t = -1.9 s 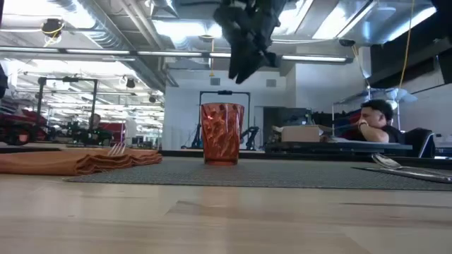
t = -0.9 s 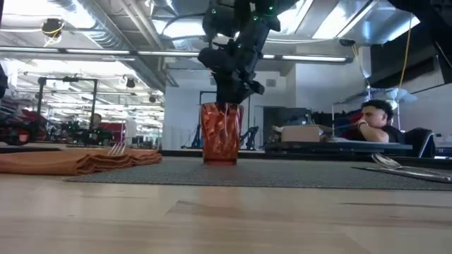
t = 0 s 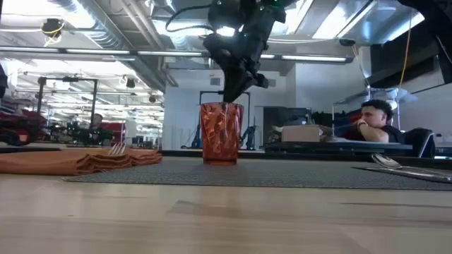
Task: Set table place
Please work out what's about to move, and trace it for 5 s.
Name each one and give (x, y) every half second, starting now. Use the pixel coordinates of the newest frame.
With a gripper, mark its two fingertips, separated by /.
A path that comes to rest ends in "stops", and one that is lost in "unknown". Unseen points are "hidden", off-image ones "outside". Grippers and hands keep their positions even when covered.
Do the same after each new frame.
translucent orange cup: (221, 133) (222, 132) (223, 130) (237, 118) (269, 94) (301, 101) (327, 121) (338, 131) (340, 134) (341, 136) (343, 138)
right black gripper: (223, 105)/(226, 107) (227, 112)/(230, 114) (231, 119)/(235, 121) (247, 113)/(250, 114) (280, 89)/(283, 90) (312, 94)/(315, 95) (338, 114)/(341, 115) (349, 126)/(353, 126) (352, 129)/(355, 130) (353, 132)/(357, 133) (354, 135)/(358, 135)

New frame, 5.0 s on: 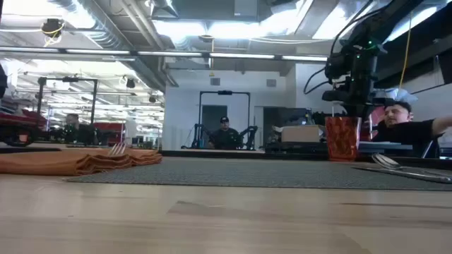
right black gripper: (354, 135)/(358, 135) (356, 137)/(361, 138) (351, 135)/(358, 136) (339, 119)/(346, 121) (321, 95)/(327, 98) (284, 73)/(289, 78) (258, 67)/(263, 72) (240, 62)/(244, 67) (233, 61)/(238, 65) (221, 67)/(226, 73) (205, 84)/(211, 91)

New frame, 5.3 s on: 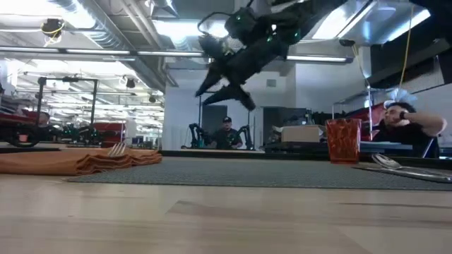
right black gripper: (195, 96)/(201, 104) (178, 100)/(184, 109) (178, 99)/(184, 109) (171, 118)/(182, 133) (155, 114)/(164, 132) (148, 135)/(160, 149) (148, 139)/(158, 152) (149, 140)/(162, 152) (150, 142)/(163, 153) (150, 145)/(162, 153) (151, 146)/(162, 153)

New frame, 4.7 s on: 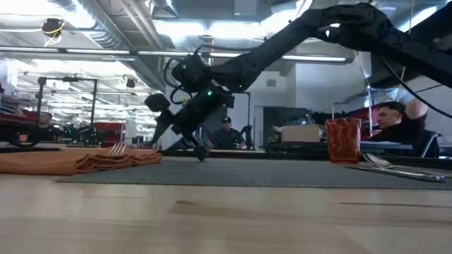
metal table knife: (398, 174) (398, 174) (390, 173) (387, 172) (391, 173) stops
left black gripper: outside outside outside outside outside outside outside (145, 43)/(148, 42) (140, 88)/(144, 87) (131, 130)/(134, 130) (135, 148)/(138, 147)
right black gripper: (150, 146)/(162, 152) (152, 147)/(162, 153) (153, 147)/(159, 151) (155, 149)/(158, 151) (163, 135)/(167, 137) (186, 91)/(189, 92) (223, 26)/(226, 28) outside outside outside outside

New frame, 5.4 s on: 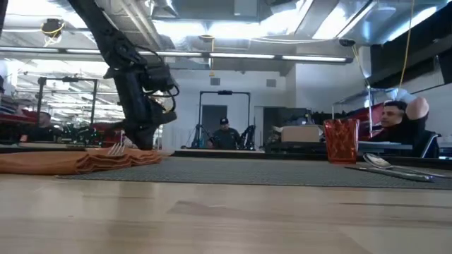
orange patterned plate: (131, 153) (155, 154) (165, 155) stops
gray woven placemat: (266, 169) (274, 171) (280, 174) stops
metal spoon: (404, 167) (415, 168) (427, 168) stops
metal table knife: (391, 173) (411, 175) (420, 174) stops
left black gripper: (148, 154)/(151, 153) (176, 154)/(180, 153) (187, 97)/(191, 95) (134, 48)/(134, 44) (71, 17)/(66, 12) (78, 15)/(73, 10) (90, 8)/(85, 4) (99, 11)/(94, 6) stops
right black gripper: outside outside outside outside (222, 9)/(227, 17) (217, 6)/(222, 13) (214, 8)/(218, 16) (201, 53)/(207, 58) (196, 84)/(203, 89) (194, 109)/(202, 113) (193, 129)/(205, 135)

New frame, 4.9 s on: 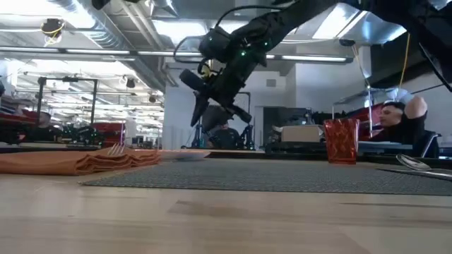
orange patterned plate: (165, 155) (165, 155) (164, 155) (159, 154) (154, 147) (185, 134) (216, 121) (233, 121) (241, 131) (252, 139) (260, 143)
left black gripper: (98, 10)/(93, 6) (98, 10)/(93, 6) (94, 12)/(88, 8) (92, 15)/(86, 10) (91, 20)/(86, 16) stops
right black gripper: (191, 126)/(203, 133) (198, 140)/(210, 145) (196, 152)/(206, 157) (195, 149)/(199, 155) (194, 135)/(196, 140) (218, 117)/(221, 120) (242, 98)/(245, 101) (257, 97)/(261, 100) (265, 107)/(271, 111) (277, 119)/(283, 123) (286, 128)/(292, 131)

